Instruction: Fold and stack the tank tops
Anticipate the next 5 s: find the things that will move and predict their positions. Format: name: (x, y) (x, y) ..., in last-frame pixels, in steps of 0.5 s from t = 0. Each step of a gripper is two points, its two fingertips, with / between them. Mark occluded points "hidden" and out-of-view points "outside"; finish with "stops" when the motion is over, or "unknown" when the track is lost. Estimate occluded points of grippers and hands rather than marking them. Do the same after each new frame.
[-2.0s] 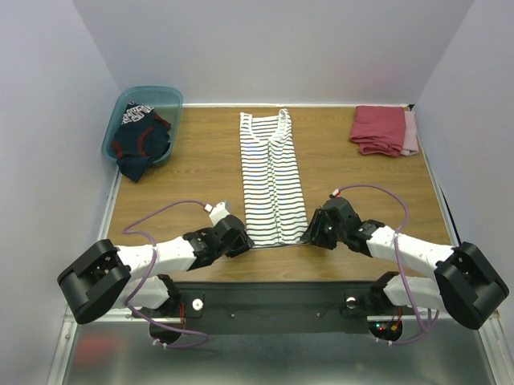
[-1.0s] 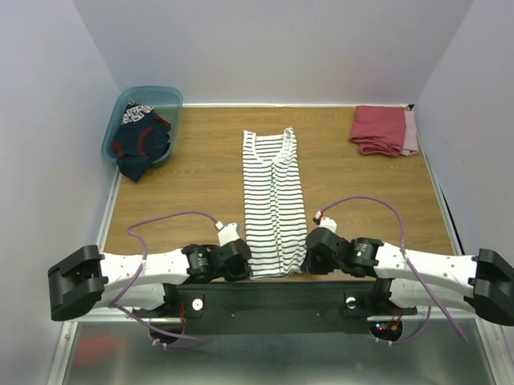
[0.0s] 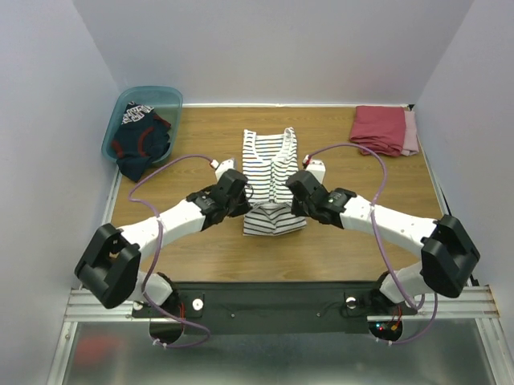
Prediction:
black-and-white striped tank top: (271, 184) (272, 174) (271, 169) (271, 169) (270, 169) (271, 173) (277, 192) (281, 197) (281, 199) (281, 212) (284, 212)
robot's left gripper: (249, 205)/(249, 205) (248, 171)/(248, 171) (240, 166)/(253, 161) (249, 168)/(250, 168) (243, 162)/(247, 160) (228, 178)/(238, 173) (229, 232)/(240, 226) (228, 231)/(240, 225) (228, 232)/(240, 227) (231, 242)/(243, 237) (237, 255)/(249, 251)
robot's right gripper: (296, 204)/(296, 204) (293, 171)/(293, 171) (286, 164)/(305, 167) (286, 182)/(293, 182) (287, 192)/(294, 193) (286, 201)/(293, 201) (287, 228)/(297, 226) (276, 197)/(283, 197) (275, 198)/(279, 198) (274, 219)/(288, 214) (302, 237)/(317, 239)

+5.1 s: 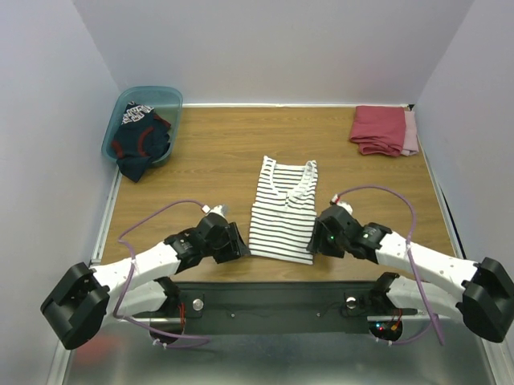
black-and-white striped tank top: (284, 212) (284, 212) (284, 212) (279, 215) (274, 217) (271, 211) (271, 201) (270, 194) (269, 188) (271, 186) (279, 188)
robot's left gripper: (238, 256)/(250, 252) (243, 254)/(254, 250) (247, 254)/(252, 252) (252, 255)/(252, 255) (252, 262)/(252, 262) (247, 215)/(247, 215) (247, 163)/(251, 160) (237, 145)/(244, 141) (258, 179)/(258, 179) (255, 193)/(255, 193) (280, 207)/(280, 207)
robot's right gripper: (307, 248)/(322, 251) (306, 260)/(318, 266) (305, 261)/(312, 265) (311, 256)/(311, 256) (301, 256)/(301, 256) (297, 219)/(297, 219) (296, 168)/(307, 172) (293, 163)/(304, 166) (283, 171)/(291, 172) (282, 166)/(290, 167) (267, 159)/(278, 160)

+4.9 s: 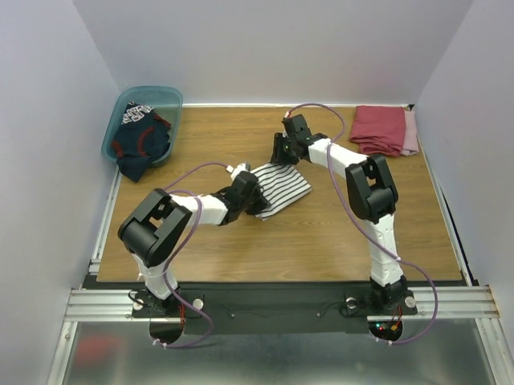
black-and-white striped tank top: (278, 188) (281, 186) (278, 187) (277, 186) (283, 189) (297, 165) (317, 142) (343, 121) (362, 121) (380, 124) (386, 132)
robot's left gripper: (270, 204)/(270, 204) (292, 191)/(297, 189) (259, 167)/(260, 167) (255, 178)/(255, 178) (258, 188)/(259, 187) (247, 168)/(255, 166) (239, 171)/(248, 169) (239, 173)/(247, 172) (241, 175)/(250, 175) (244, 178)/(252, 177) (240, 174)/(249, 172)
robot's right gripper: (272, 161)/(281, 162) (290, 136)/(309, 140) (306, 195)/(322, 204) (297, 192)/(310, 202) (303, 193)/(306, 195) (317, 169)/(317, 169) (337, 126)/(337, 126) (361, 101)/(361, 101) (383, 99)/(383, 99) (392, 108)/(410, 109) (382, 111)/(408, 120)

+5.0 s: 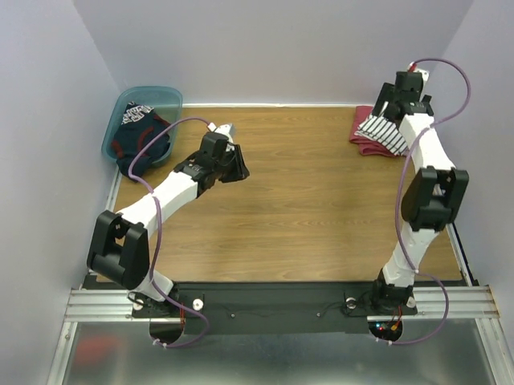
navy tank top with maroon trim: (141, 140) (141, 140) (141, 140) (144, 134) (148, 126) (184, 142) (225, 161) (258, 176) stops
robot's left gripper: (240, 173)/(249, 172) (146, 123)/(158, 109) (144, 147)/(153, 134) (146, 143)/(148, 139) (145, 110)/(145, 110) (187, 30)/(187, 30) (239, 103)/(257, 92) (218, 186)/(229, 180) (211, 216)/(224, 207) (208, 226)/(222, 218) (212, 219)/(217, 216)
robot's right gripper: (382, 111)/(408, 120) (285, 179)/(310, 178) (287, 178)/(311, 179) (285, 179)/(310, 179) (284, 180)/(308, 180) (289, 169)/(314, 170) (307, 158)/(333, 163) (299, 199)/(322, 202) (264, 227)/(283, 226) (245, 228)/(260, 228) (238, 224)/(253, 225)

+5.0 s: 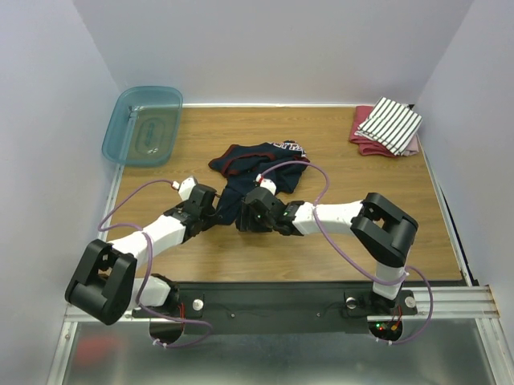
navy tank top with maroon trim: (258, 176) (258, 176) (259, 176) (262, 177) (264, 178) (264, 177) (261, 148) (253, 116) (274, 118) (261, 95) (270, 56)
robot's left gripper: (212, 220)/(217, 216) (216, 215)/(216, 215) (217, 214)/(217, 214) (221, 222)/(231, 218) (232, 236)/(243, 233) (240, 228)/(240, 228) (188, 117)/(188, 117) (137, 61)/(137, 61) (144, 48)/(144, 48) outside outside
robot's right gripper: (238, 225)/(253, 225) (237, 217)/(245, 218) (277, 225)/(277, 225) (301, 225)/(301, 225) (302, 224)/(302, 224) (306, 217)/(306, 217) (345, 144)/(345, 144) (395, 58)/(395, 58) (411, 36)/(411, 36) (352, 13)/(352, 13) (386, 15)/(386, 15)

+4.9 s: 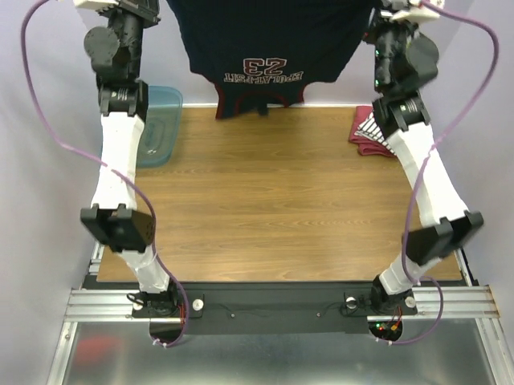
navy tank top with maroon trim: (269, 40) (272, 121) (272, 175) (270, 186) (270, 188) (270, 188) (270, 188) (270, 188) (272, 188) stops
robot's left gripper: outside (199, 140)/(199, 140) (213, 220)/(216, 217) (206, 209)/(210, 206) (190, 165)/(196, 160) (190, 155)/(197, 152) (184, 145)/(191, 142) (179, 129)/(186, 125) (185, 149)/(191, 145) (192, 166)/(198, 162) (194, 169)/(201, 165)
robot's right gripper: outside (360, 141)/(360, 141) (346, 208)/(361, 217) (336, 205)/(350, 215) (268, 228)/(283, 227) (212, 252)/(222, 248) (196, 266)/(204, 261) (200, 268)/(207, 264) (221, 270)/(221, 270) (227, 276)/(227, 276) (226, 276)/(226, 276)

